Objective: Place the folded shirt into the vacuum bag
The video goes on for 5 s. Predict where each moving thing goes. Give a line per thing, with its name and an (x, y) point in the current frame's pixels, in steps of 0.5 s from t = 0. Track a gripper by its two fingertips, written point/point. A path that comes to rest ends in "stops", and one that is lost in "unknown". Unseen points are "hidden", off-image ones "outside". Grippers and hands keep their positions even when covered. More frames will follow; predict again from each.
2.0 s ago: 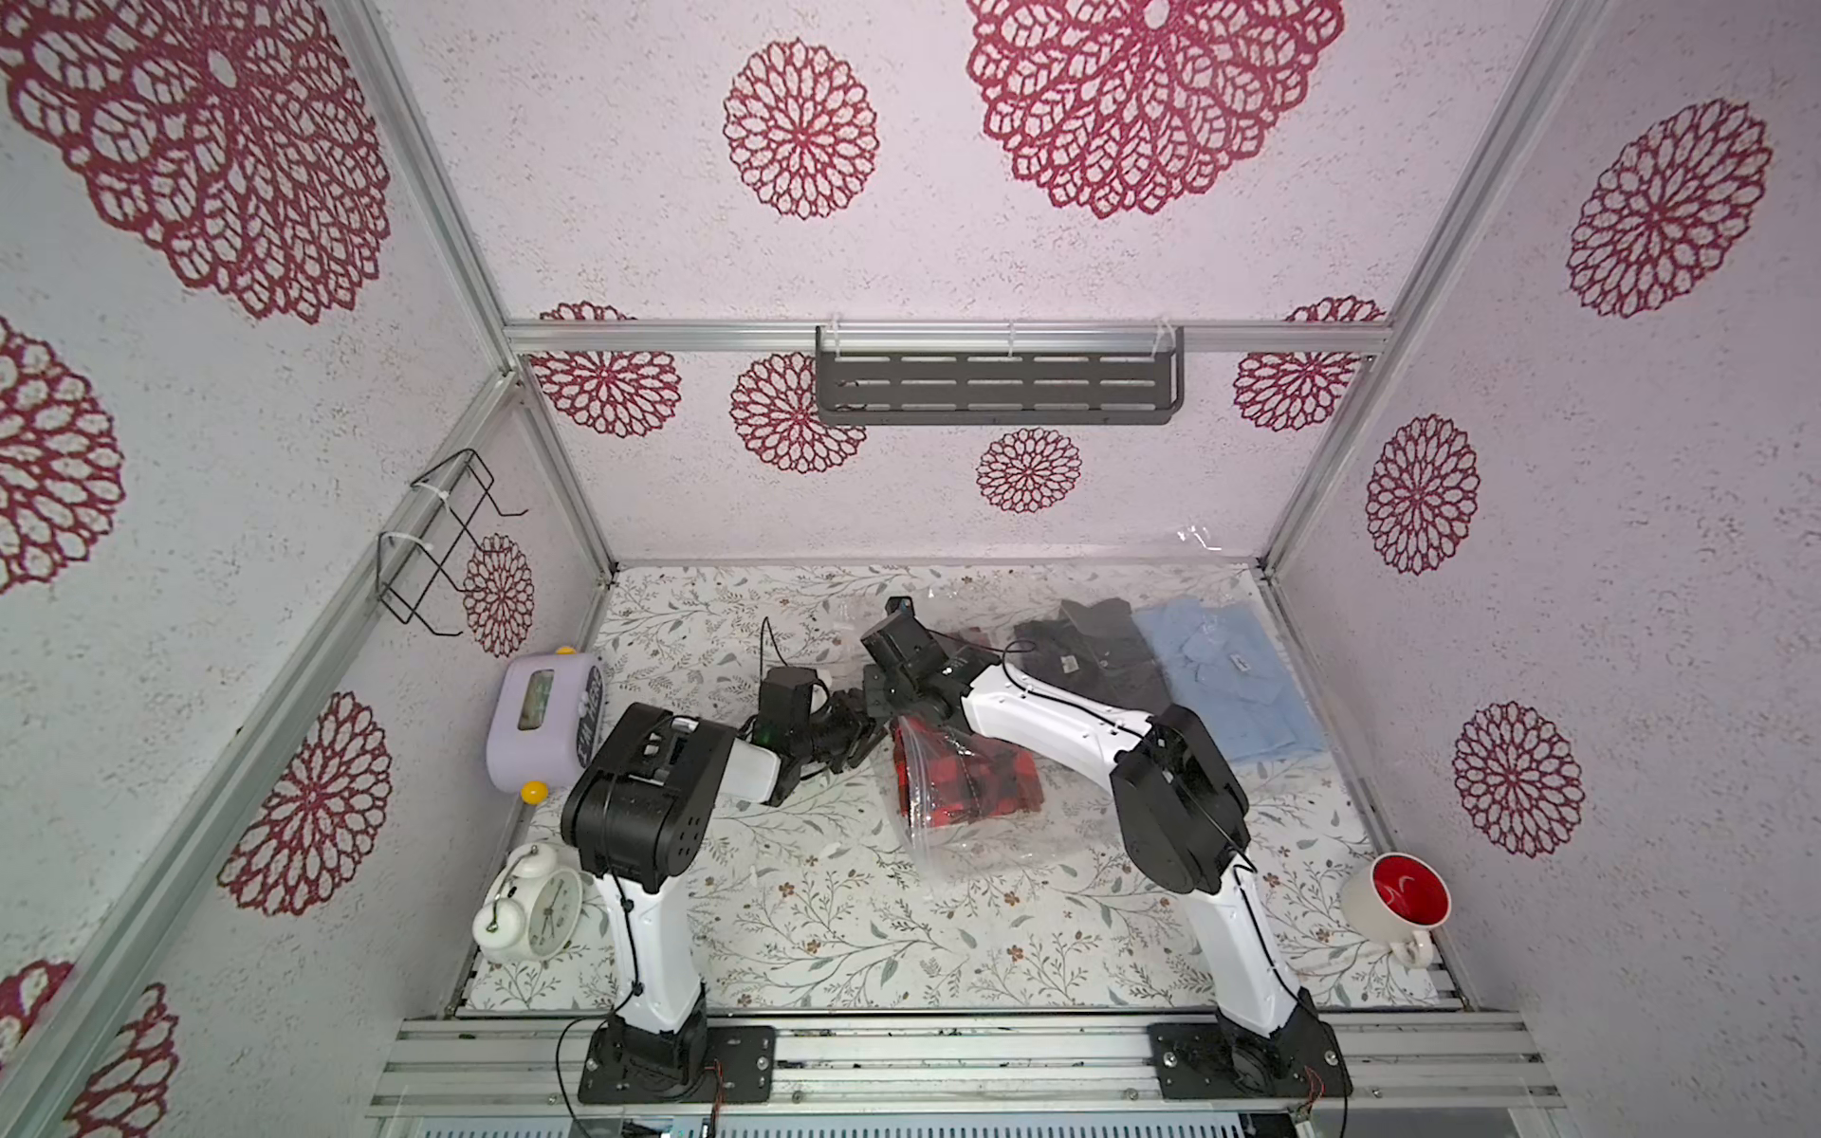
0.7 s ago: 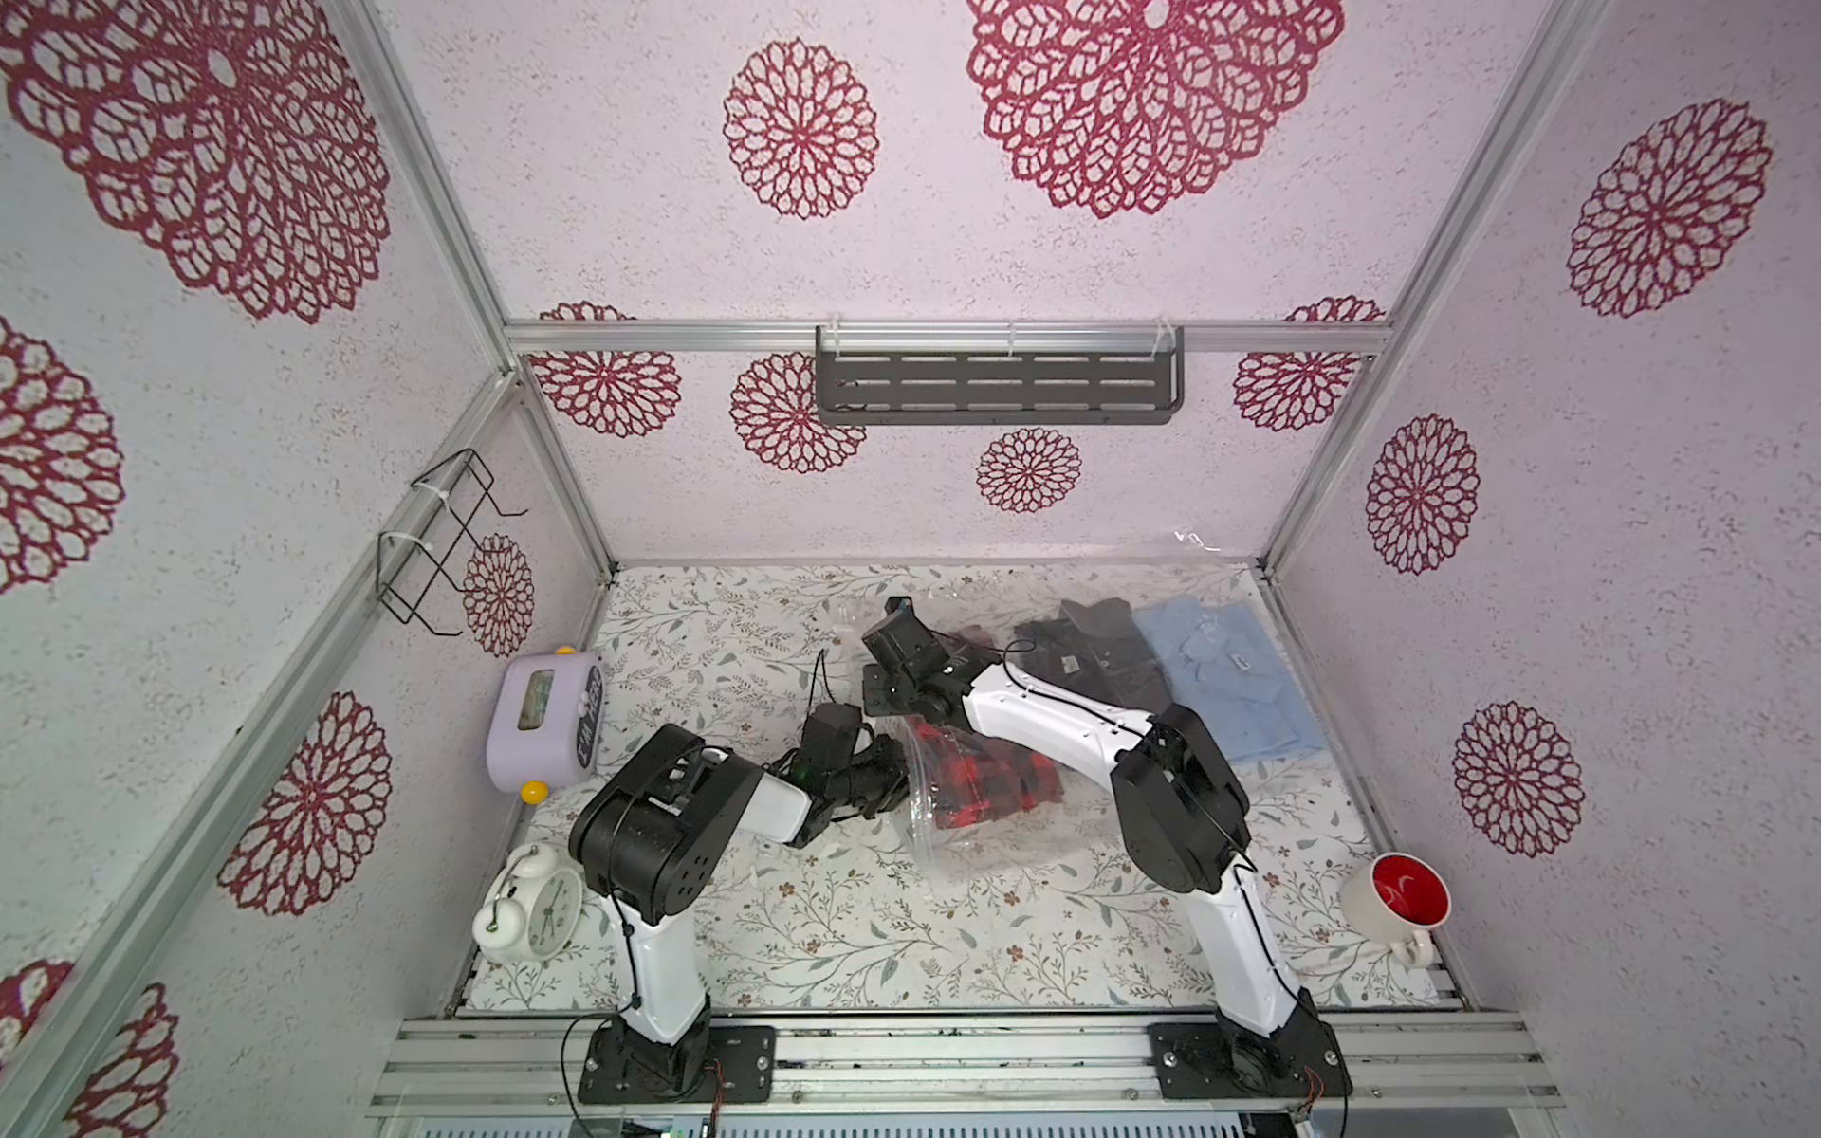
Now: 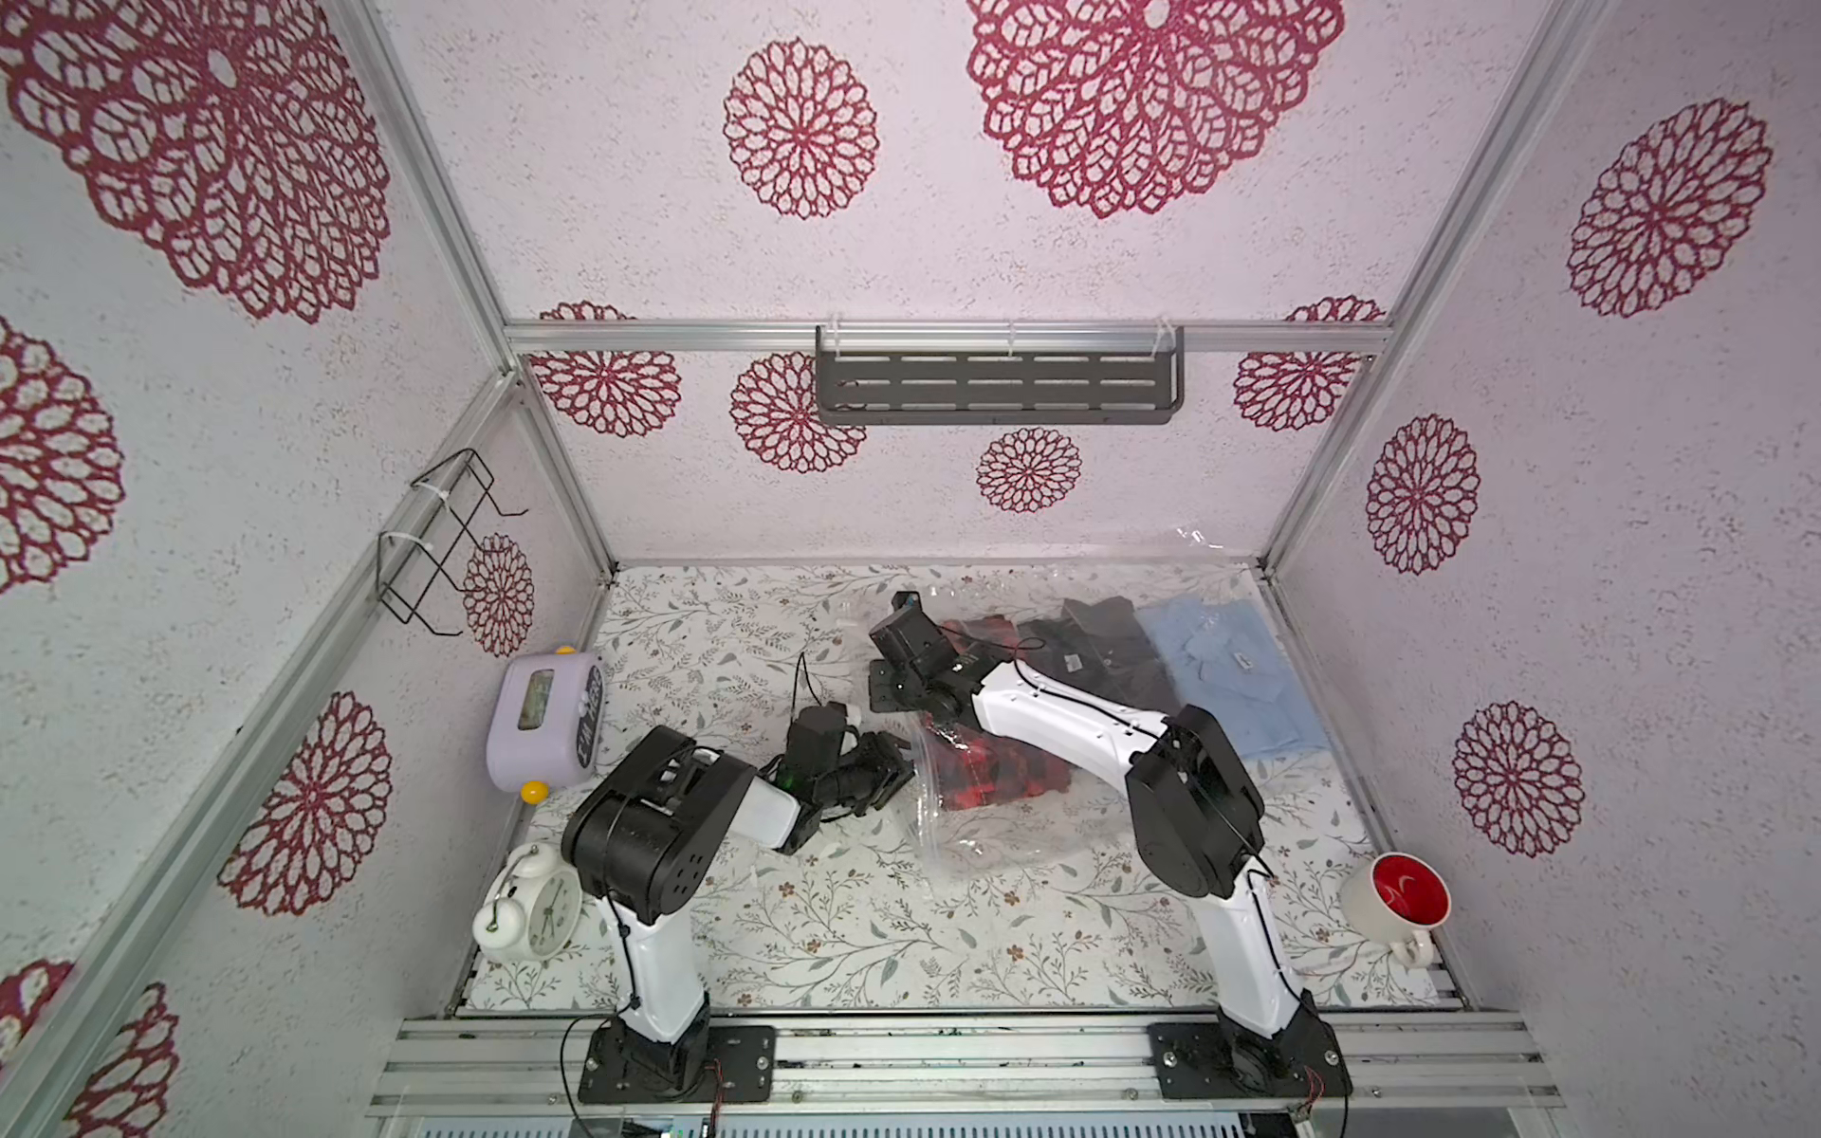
clear vacuum bag with folded shirts: (1090, 711) (1089, 710) (1085, 712) (1079, 717) (1075, 717) (1075, 717) (1070, 718) (1057, 721) (1045, 724) (1037, 732) (1031, 736)
robot's left gripper: (910, 772)/(924, 752) (822, 767)/(841, 741) (781, 714)/(801, 684) (786, 711)/(813, 672) (800, 685)/(826, 649) (819, 657)/(843, 627) (834, 650)/(844, 638) (819, 672)/(822, 668) (790, 718)/(794, 713) stops
robot's right gripper: (886, 681)/(888, 681) (890, 677)/(891, 677) (880, 676)/(883, 676) (875, 707)/(916, 702) (941, 735)/(977, 737) (949, 711)/(988, 713) (1058, 706)/(1097, 719) (1054, 716)/(1089, 726) (1053, 703)/(1092, 709) (1048, 710)/(1086, 715) (932, 755)/(967, 741)

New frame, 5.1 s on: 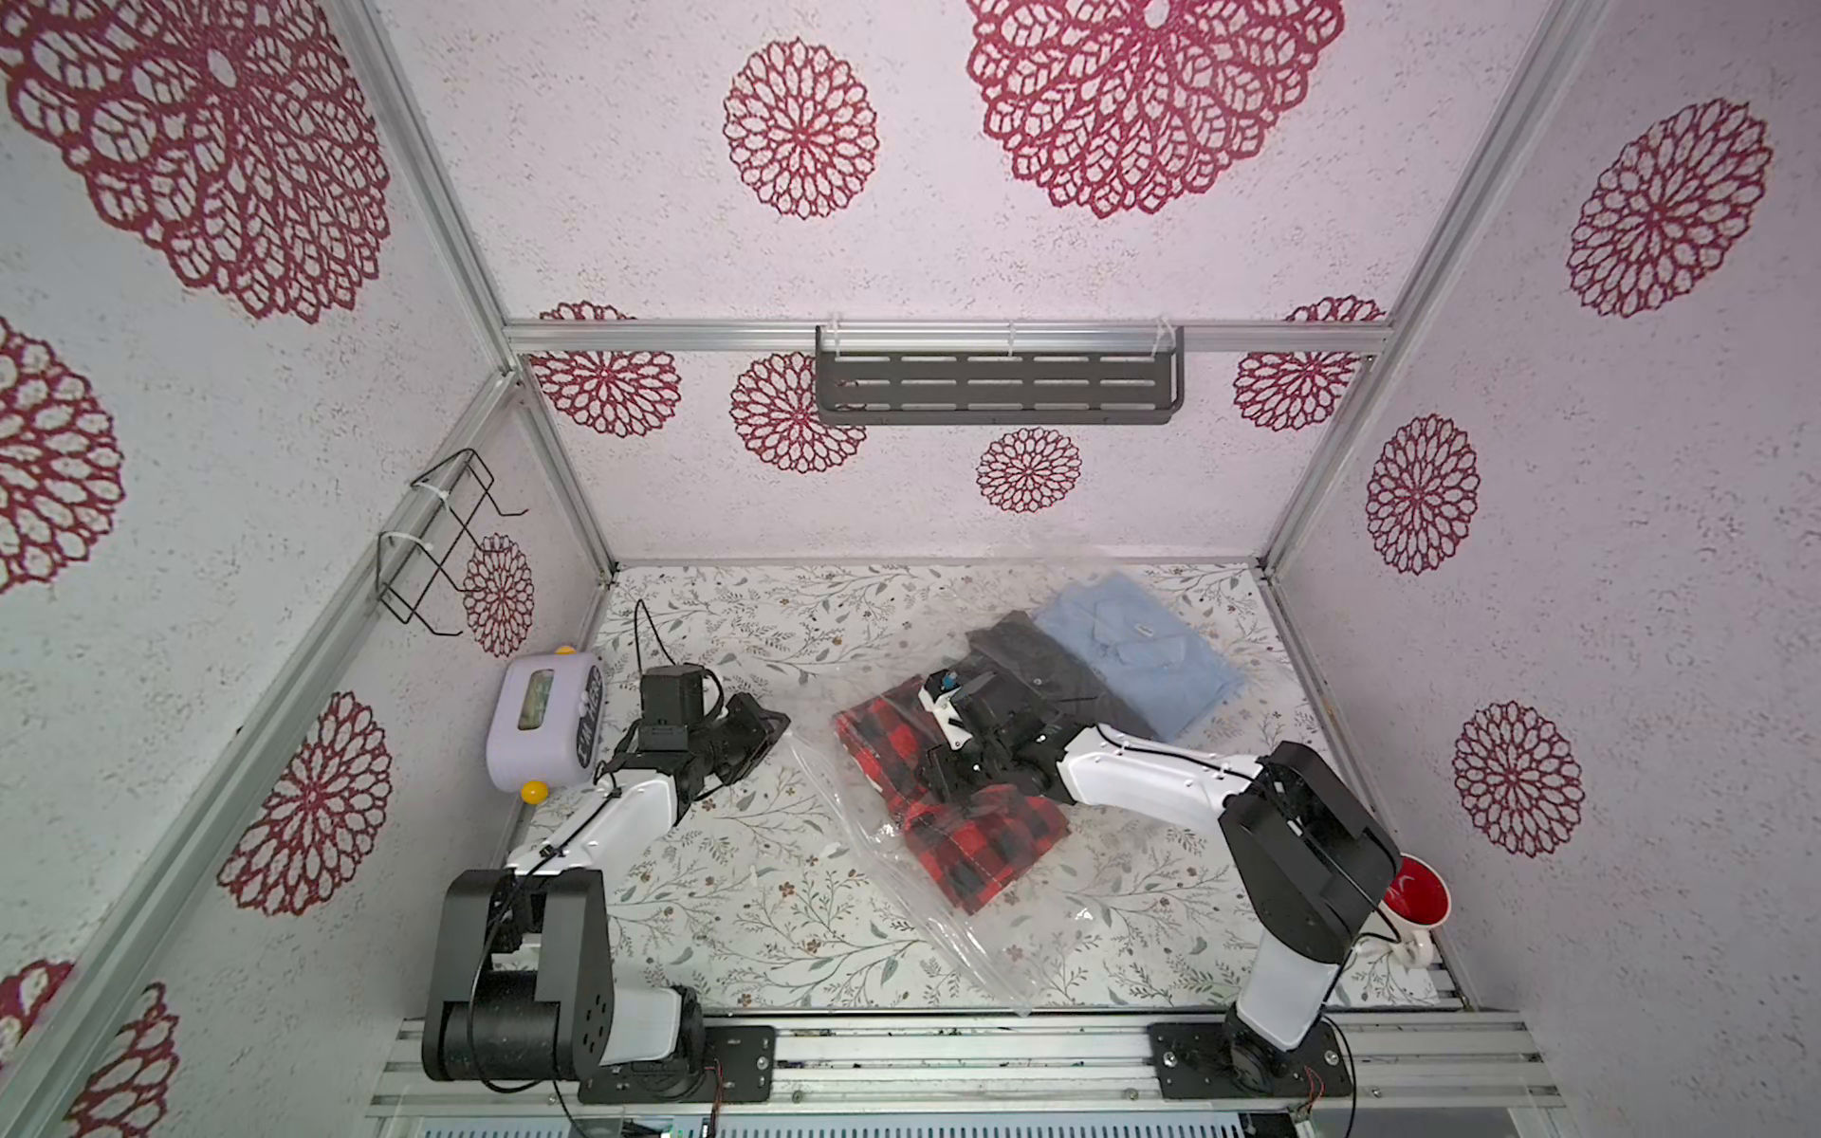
clear vacuum bag with folded shirts: (1030, 737) (1029, 737) (1028, 737) (1034, 735) (1046, 732) (1059, 728) (1075, 724) stops
robot's left gripper: (783, 725)/(786, 721) (783, 729)/(786, 725) (781, 730)/(785, 725) (781, 725)/(784, 720) (757, 700)/(786, 662) (777, 642)/(809, 619) (841, 622)/(851, 622) (879, 637)/(885, 654) (898, 637)/(915, 664) (914, 648)/(928, 679) (924, 653)/(927, 659)
robot's right gripper: (919, 773)/(952, 758) (911, 804)/(944, 781) (803, 828)/(854, 769) (836, 790)/(856, 770) (874, 764)/(876, 762) (955, 708)/(958, 706) (972, 735)/(974, 734) (990, 738)/(991, 737) stops

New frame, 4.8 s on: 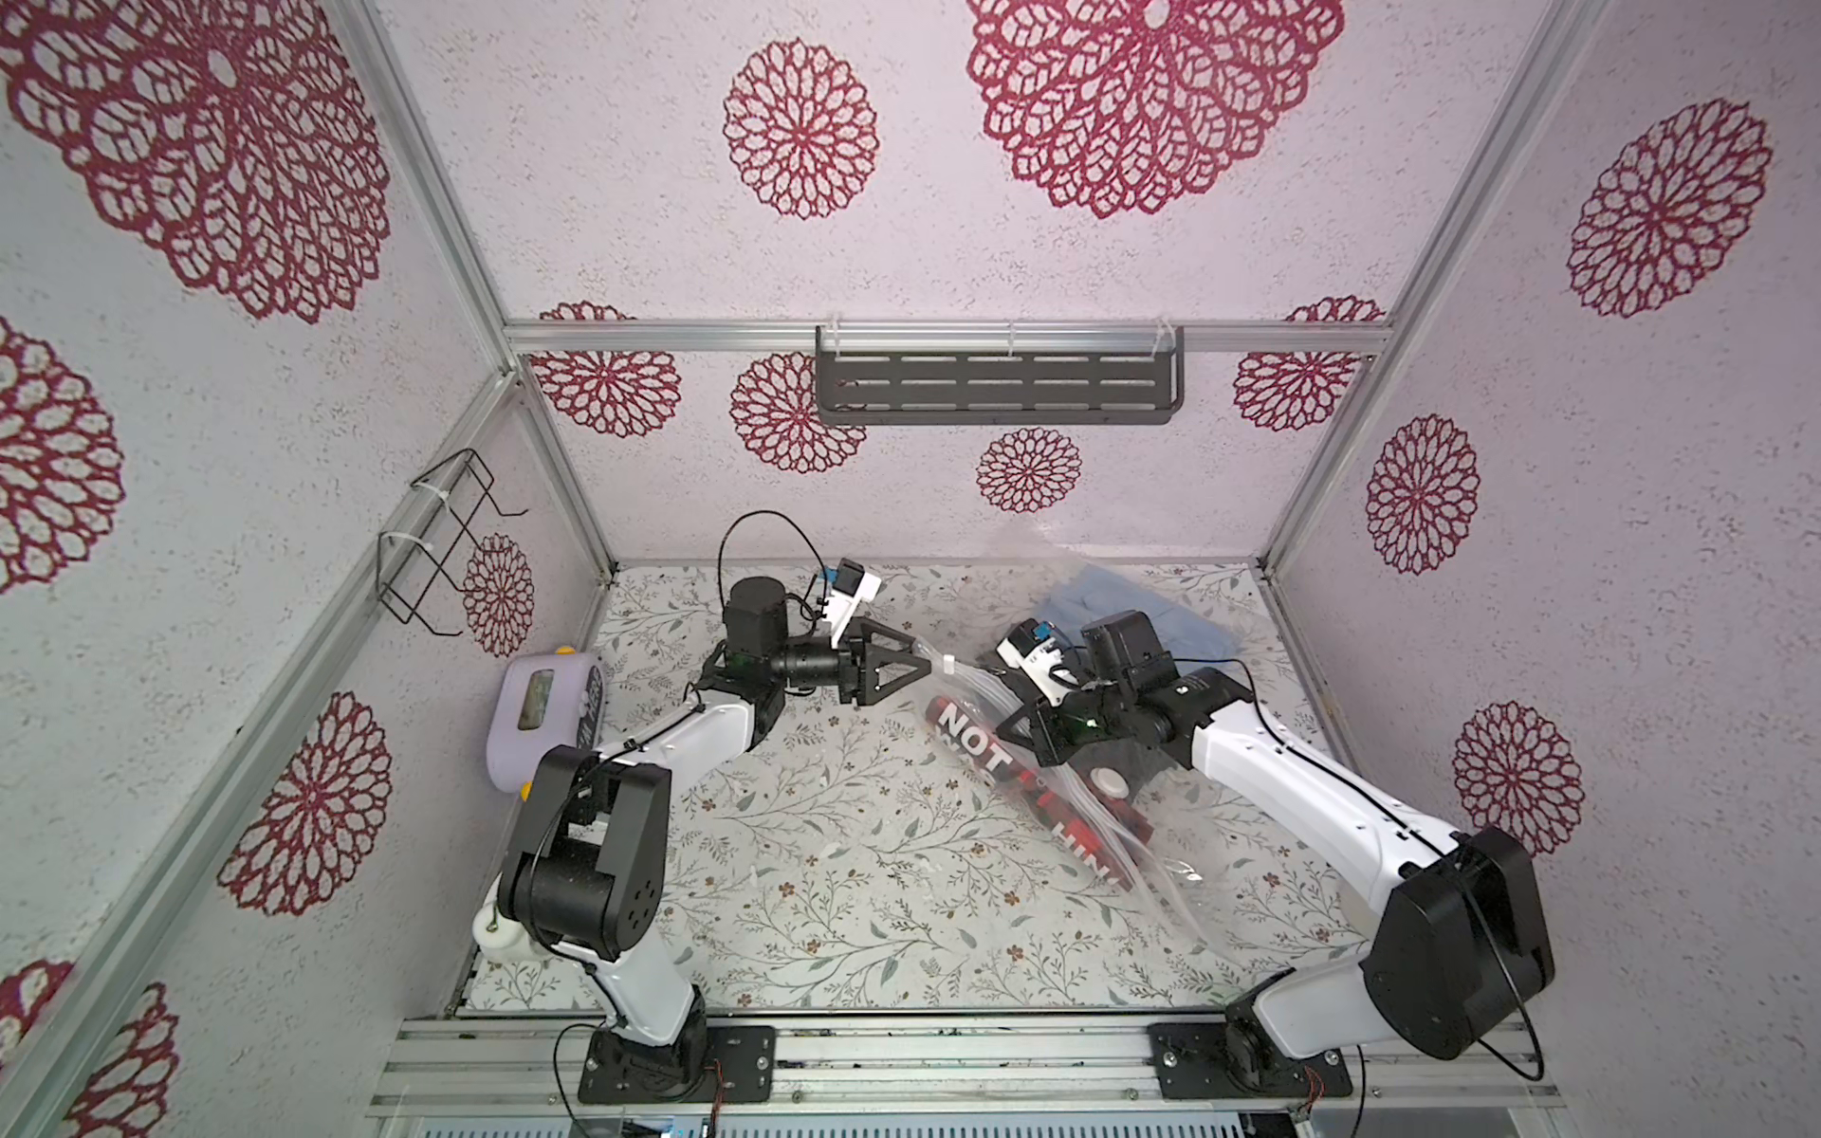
clear vacuum bag with folded shirts: (1087, 723) (1084, 723) (1070, 723) (1057, 725) (1048, 724) (1043, 720) (1049, 722) (1048, 724) (1045, 725) (1033, 725) (1028, 723)
robot's left gripper: (921, 647)/(929, 669) (923, 654)/(924, 655) (883, 644)/(884, 644) (877, 644)/(877, 645) (839, 666)/(841, 666) (833, 705)/(834, 705) (881, 749)/(882, 749) (840, 750)/(842, 749) (845, 751)/(846, 750) stops
robot's right gripper: (1000, 732)/(1001, 731) (999, 731)/(1005, 727) (985, 718)/(1012, 699) (958, 730)/(990, 705) (1074, 736)/(1110, 736) (1102, 710)/(1129, 715) (1081, 666)/(1119, 672) (1018, 732)/(1048, 729) (941, 736)/(972, 709) (923, 845)/(953, 793) (983, 793)/(1023, 758)

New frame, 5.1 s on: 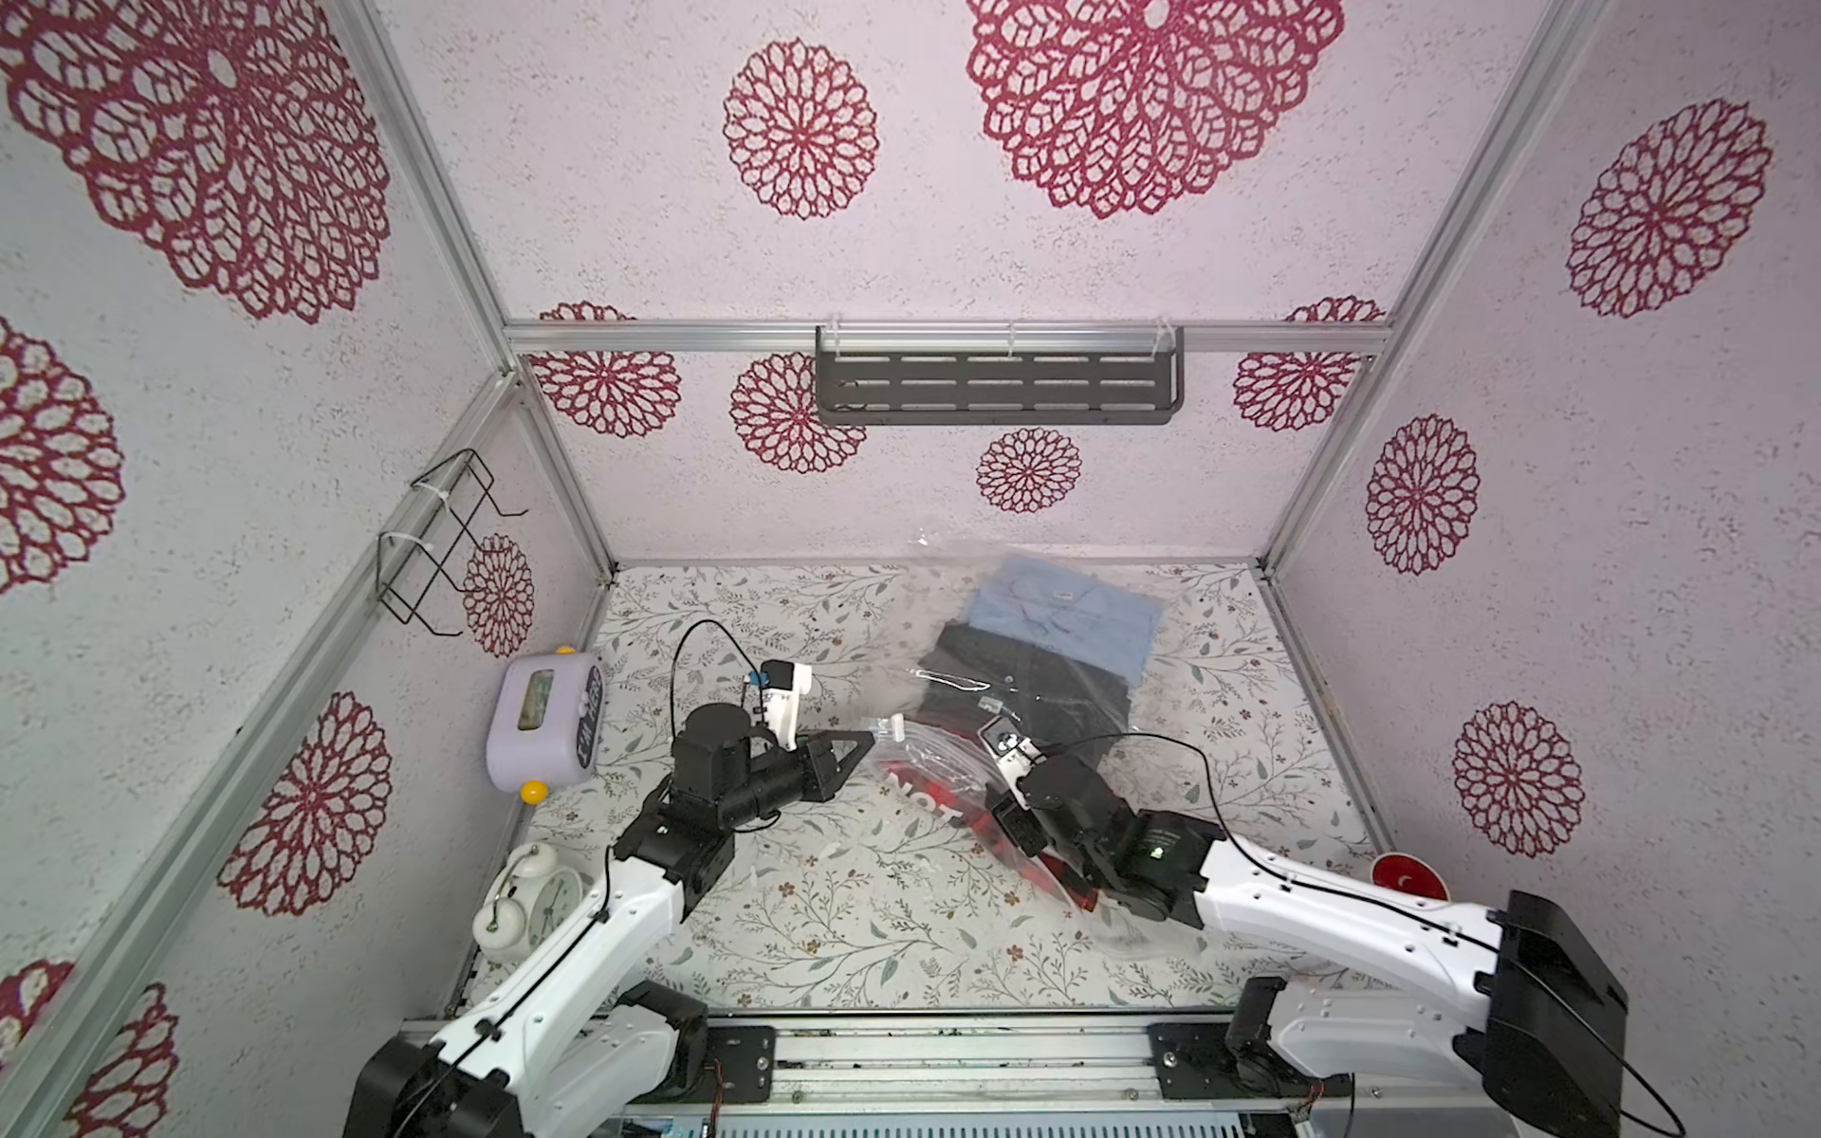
robot's left gripper: (871, 740)/(872, 740) (883, 682)/(884, 683) (864, 686)/(864, 686) (865, 686)/(865, 687) (865, 684)/(866, 685) (866, 684)/(866, 685) (865, 661)/(865, 661) (867, 625)/(868, 625) (850, 613)/(851, 612) (777, 586)/(778, 586) (765, 597)/(788, 578)
robot's right gripper: (989, 788)/(1030, 754) (968, 755)/(999, 719) (929, 712)/(949, 685) (897, 705)/(911, 684) (888, 704)/(895, 693) (889, 704)/(895, 693) (892, 689)/(895, 684) (905, 672)/(910, 668) (914, 683)/(919, 680) (949, 732)/(954, 728) (963, 747)/(968, 744)

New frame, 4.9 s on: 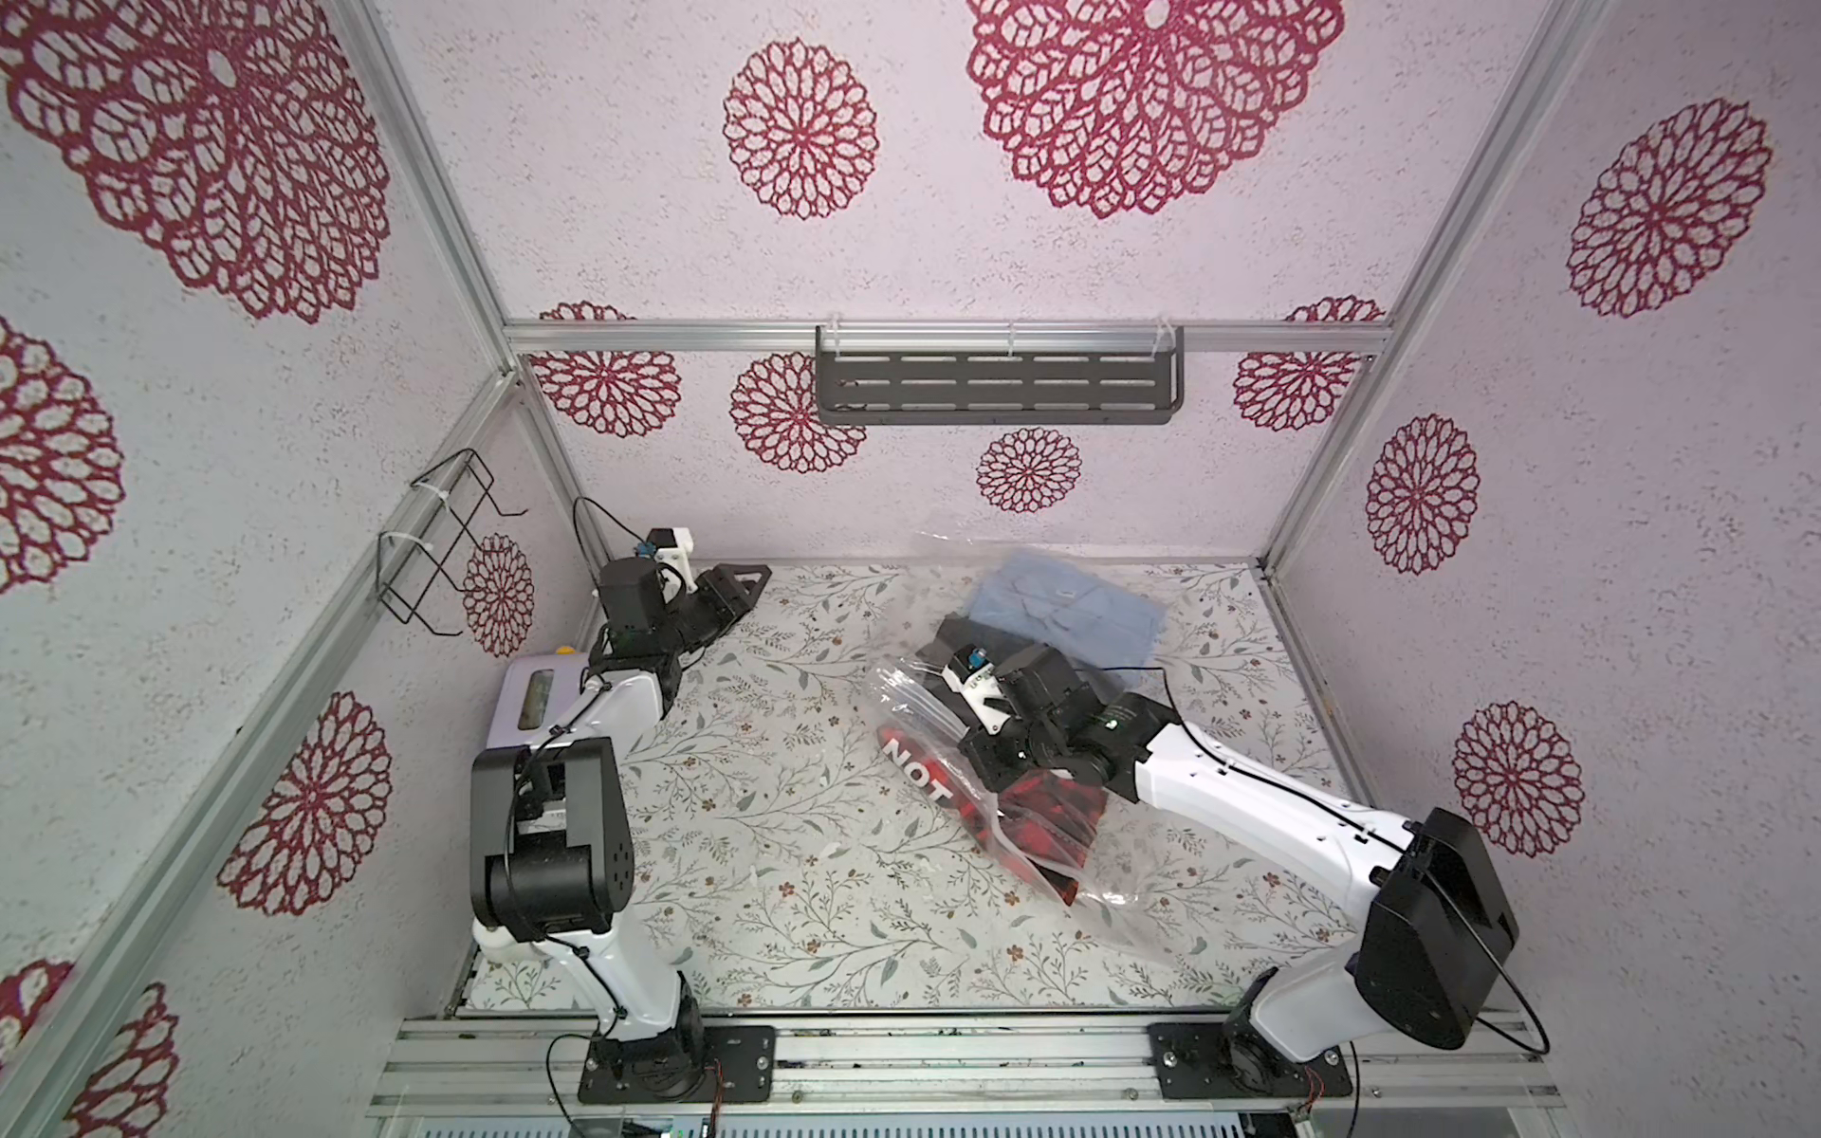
clear vacuum bag with folded shirts: (1027, 723) (1030, 717) (1030, 714) (1030, 711) (1030, 706) (1030, 700) (1024, 694) (1007, 683) (991, 676) (982, 672) (974, 670)
robot's left gripper: (756, 585)/(769, 571) (835, 636)/(860, 646) (887, 642)/(907, 669) (919, 664)/(931, 681) (923, 653)/(924, 654) (911, 635)/(912, 635) (896, 627)/(896, 627) (870, 612)/(871, 611) (846, 603)/(847, 602) (830, 594)/(831, 593) (811, 596)/(811, 595)
robot's right gripper: (964, 747)/(968, 744) (966, 727)/(971, 724) (966, 719)/(970, 716) (972, 713)/(976, 710) (970, 699)/(974, 697) (967, 675)/(972, 673) (976, 677)/(980, 674) (986, 680)/(990, 677) (994, 686)/(999, 684) (1007, 694)/(1012, 692) (1022, 715)/(1027, 712)

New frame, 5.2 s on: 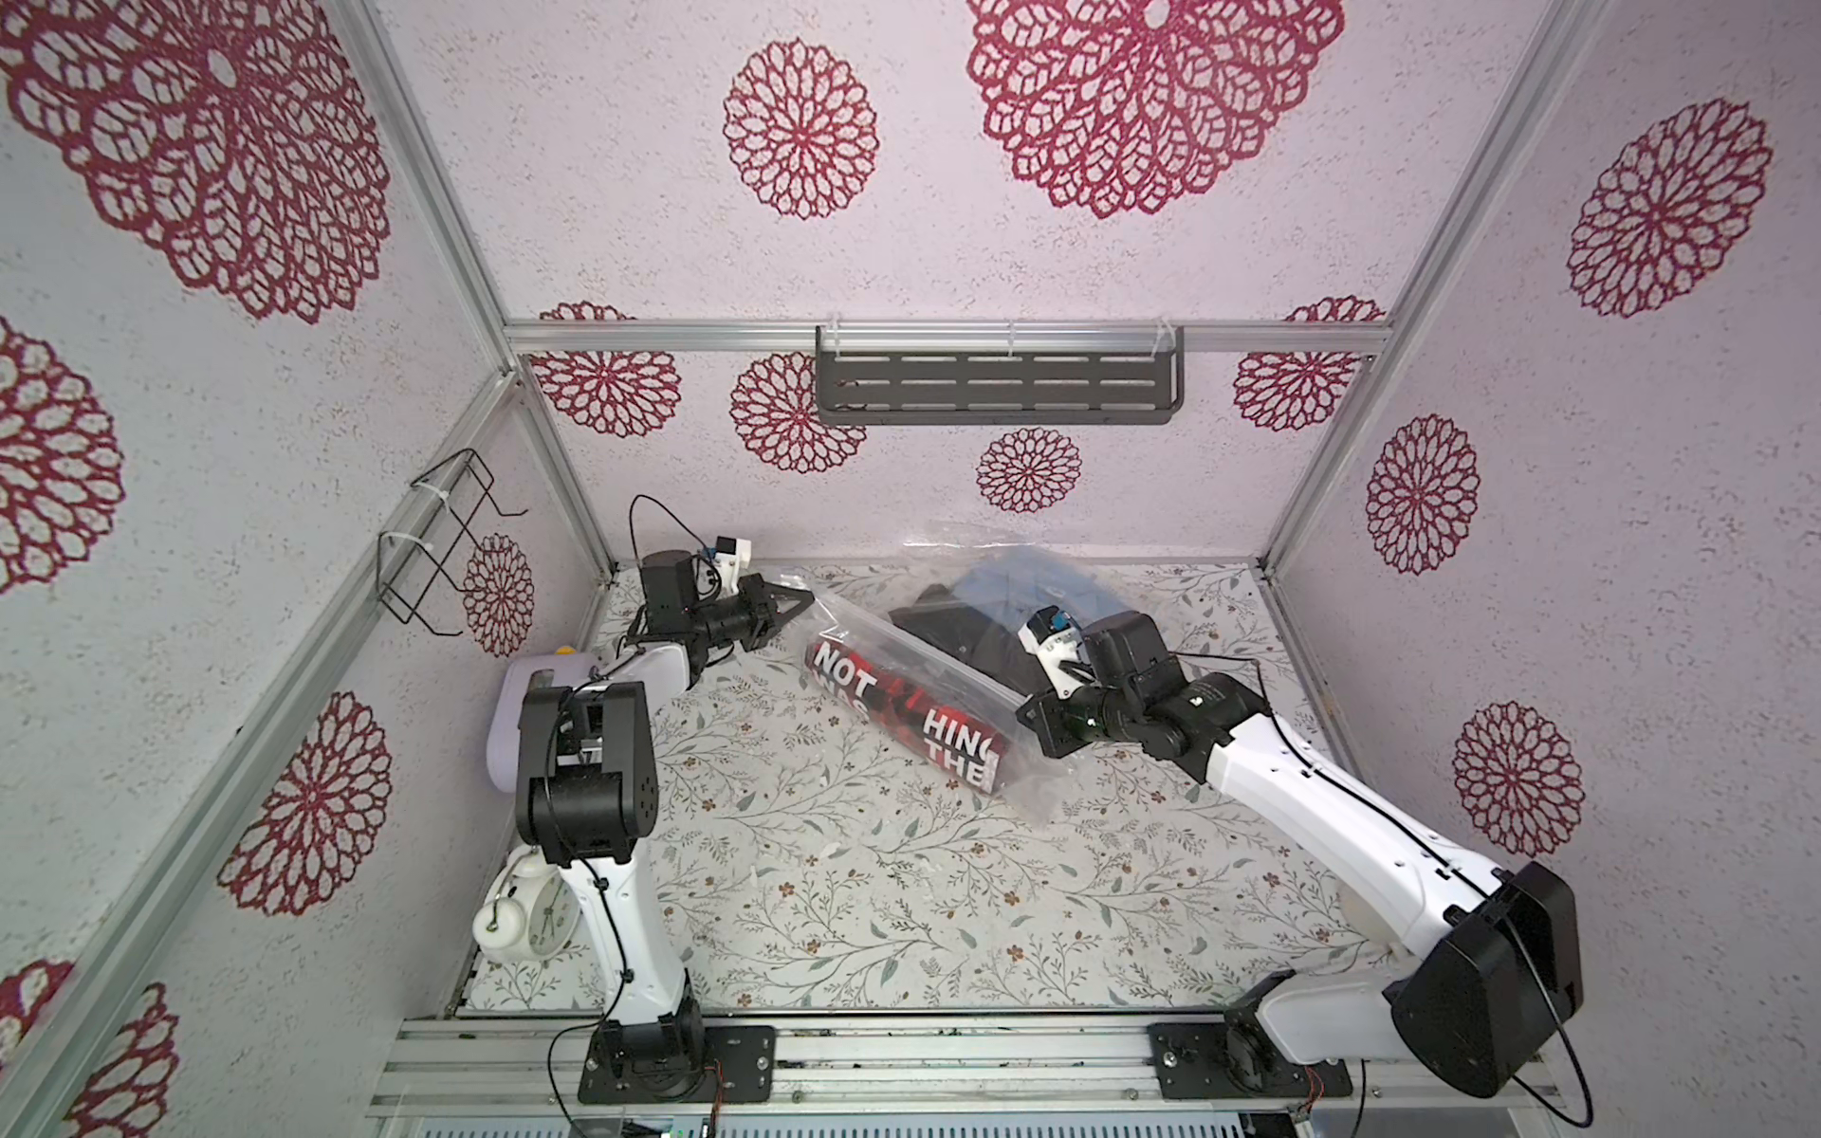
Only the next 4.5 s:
clear vacuum bag with folded shirts: (970, 669) (967, 669) (965, 669) (965, 669) (945, 669) (920, 682) (898, 701) (891, 714) (926, 728) (967, 745)
robot's left gripper: (804, 596)/(804, 595) (792, 599)/(792, 598) (788, 600)/(788, 599) (787, 600)/(788, 599) (761, 608)/(761, 607) (734, 620)/(743, 607) (639, 640)/(684, 603) (726, 676)/(787, 645) (767, 733)/(825, 706) (805, 731)/(867, 713)
robot's right gripper: (1025, 718)/(1030, 716) (1032, 731)/(1037, 729) (1039, 740)/(1044, 738) (1045, 748)/(1051, 745) (1027, 761)/(1053, 751) (1007, 705)/(1050, 692) (970, 655)/(1009, 653) (943, 644)/(973, 652) (982, 703)/(1015, 713) (1036, 739)/(1076, 749)

